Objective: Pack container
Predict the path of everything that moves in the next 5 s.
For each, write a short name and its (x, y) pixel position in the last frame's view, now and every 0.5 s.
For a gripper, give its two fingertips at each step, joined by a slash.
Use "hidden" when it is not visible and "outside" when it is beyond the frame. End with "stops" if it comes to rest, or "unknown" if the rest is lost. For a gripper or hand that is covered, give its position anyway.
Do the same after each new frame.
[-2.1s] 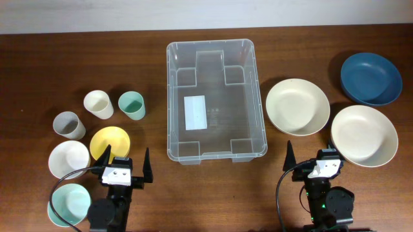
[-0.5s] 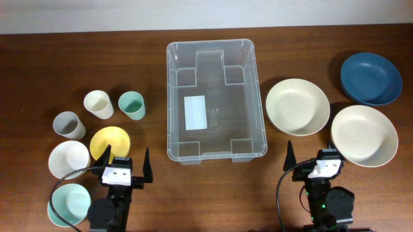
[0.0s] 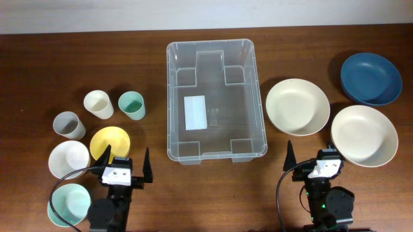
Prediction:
large beige bowl: (297, 107) (297, 107) (297, 107) (297, 107) (297, 107) (297, 107) (297, 107) (297, 107) (297, 107) (293, 98) (291, 95)
robot's left gripper: (111, 146)/(147, 149) (110, 145)/(146, 147) (104, 131)/(142, 133) (104, 123)/(141, 124) (105, 116)/(142, 117) stops
robot's right gripper: (290, 142)/(325, 140) (290, 143)/(324, 142) (293, 132)/(329, 131) (286, 111)/(322, 112) (335, 95)/(369, 100) (316, 95)/(346, 96) (312, 99)/(334, 100) (313, 102)/(329, 103) (315, 102)/(322, 103) (315, 101)/(315, 101) (325, 87)/(325, 87)

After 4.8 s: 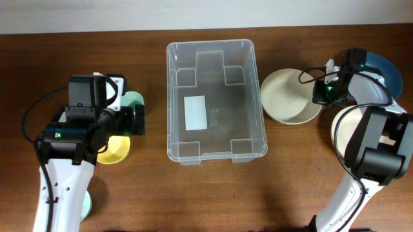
large beige bowl: (291, 96) (292, 94) (292, 93) (292, 93) (289, 89) (287, 88) (292, 71) (301, 46) (238, 67) (215, 85) (216, 92)
robot's right gripper: (316, 99)/(316, 99) (338, 59)/(338, 59) (324, 72)/(328, 72) (317, 90)/(327, 92) (311, 97)/(312, 98) (308, 95)/(308, 95) (319, 73)/(319, 73) (329, 49)/(329, 49) (247, 48)/(247, 48) (232, 71)/(239, 68) (302, 47)/(319, 49)

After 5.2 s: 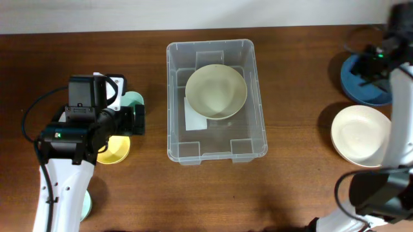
large cream bowl: (365, 136) (365, 136) (365, 136) (365, 137) (366, 143) (363, 145) (343, 93) (263, 29) (216, 68) (216, 92) (216, 92)
robot's right gripper: (359, 73)/(376, 83) (347, 110)/(362, 120) (330, 107)/(344, 117) (331, 122)/(344, 131) (340, 130)/(340, 130) (339, 129)/(339, 129) (311, 83)/(311, 83) (231, 63)/(231, 63) (211, 98)/(211, 98) (210, 111)/(211, 95) (248, 46)/(271, 28)

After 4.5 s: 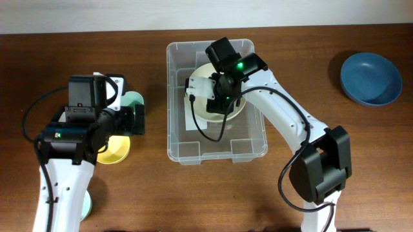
large blue bowl: (371, 79) (371, 79) (371, 79) (371, 79) (371, 79) (372, 80) (372, 78) (368, 71) (343, 24) (267, 47) (219, 73)
robot's right gripper: (210, 111)/(211, 95) (248, 46)/(271, 28) (336, 45)/(369, 46) (331, 70)/(357, 73) (333, 79)/(343, 81) (340, 78)/(340, 78) (342, 79)/(342, 79) (334, 65)/(334, 65) (294, 29)/(294, 29) (215, 78)/(215, 78) (206, 104)/(206, 104)

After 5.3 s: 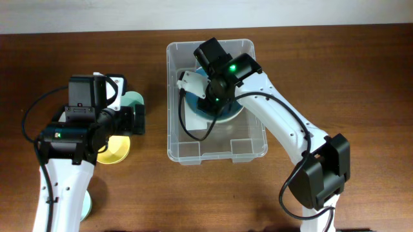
mint green cup: (132, 105) (132, 105) (132, 105) (132, 105) (132, 105) (132, 105) (132, 105) (131, 103) hidden hidden (237, 137)
robot's left gripper: (105, 113)/(142, 115) (105, 113)/(142, 115) (105, 113)/(142, 115) (105, 111)/(142, 112) (104, 102)/(142, 103) (119, 80)/(150, 80) (133, 103)/(154, 102) (143, 106)/(143, 106) (159, 70)/(159, 70) (234, 110)/(235, 110) (250, 138)/(250, 138)
robot's right gripper: (203, 108)/(205, 101) (211, 86)/(216, 80) (315, 42)/(349, 51) (341, 76)/(375, 93) (318, 129)/(352, 144) (313, 134)/(346, 149) (313, 134)/(346, 148) (313, 134)/(346, 148) (313, 134)/(347, 149) (338, 139)/(368, 163) (337, 139)/(367, 163)

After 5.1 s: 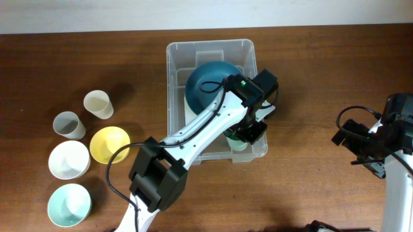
cream cup: (98, 104) (98, 104) (98, 104) (98, 104) (101, 105) (105, 106) hidden hidden hidden hidden (236, 135)
robot's left gripper: (249, 140)/(249, 140) (246, 137)/(254, 142) (197, 79)/(215, 87) (91, 76)/(115, 72) (110, 106)/(130, 102) (116, 95)/(116, 95) (198, 84)/(199, 84) (203, 102)/(203, 102) (192, 106)/(193, 107) (236, 120)/(237, 120) (246, 131)/(247, 131)

